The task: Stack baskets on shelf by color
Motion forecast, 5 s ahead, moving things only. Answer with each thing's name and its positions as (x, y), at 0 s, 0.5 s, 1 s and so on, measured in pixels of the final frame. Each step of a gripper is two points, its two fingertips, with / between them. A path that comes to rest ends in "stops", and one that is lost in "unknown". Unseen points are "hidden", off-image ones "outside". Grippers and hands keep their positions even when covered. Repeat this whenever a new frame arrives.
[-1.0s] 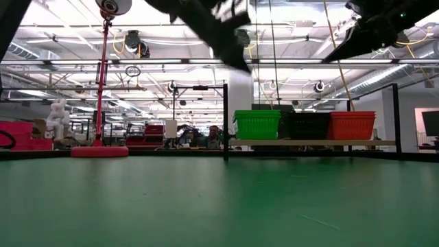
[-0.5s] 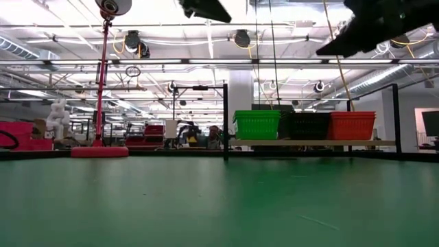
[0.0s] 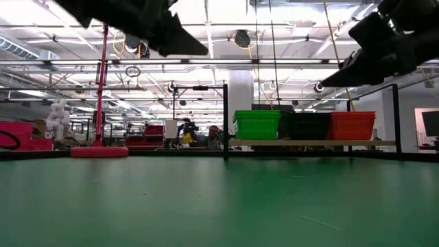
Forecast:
robot's left gripper: (207, 50)/(207, 49) (188, 70)/(188, 70) (147, 72)/(146, 71) (129, 67)/(129, 67) (129, 67)/(129, 67) (126, 65)/(126, 64) (115, 59)/(115, 59) (103, 57)/(103, 57) (96, 53)/(96, 52) (99, 58)/(98, 57) (102, 60)/(101, 59)
robot's right gripper: (319, 84)/(319, 84) (324, 91)/(324, 91) (325, 87)/(325, 87) (328, 75)/(328, 75) (336, 68)/(336, 68) (337, 77)/(337, 77) stops

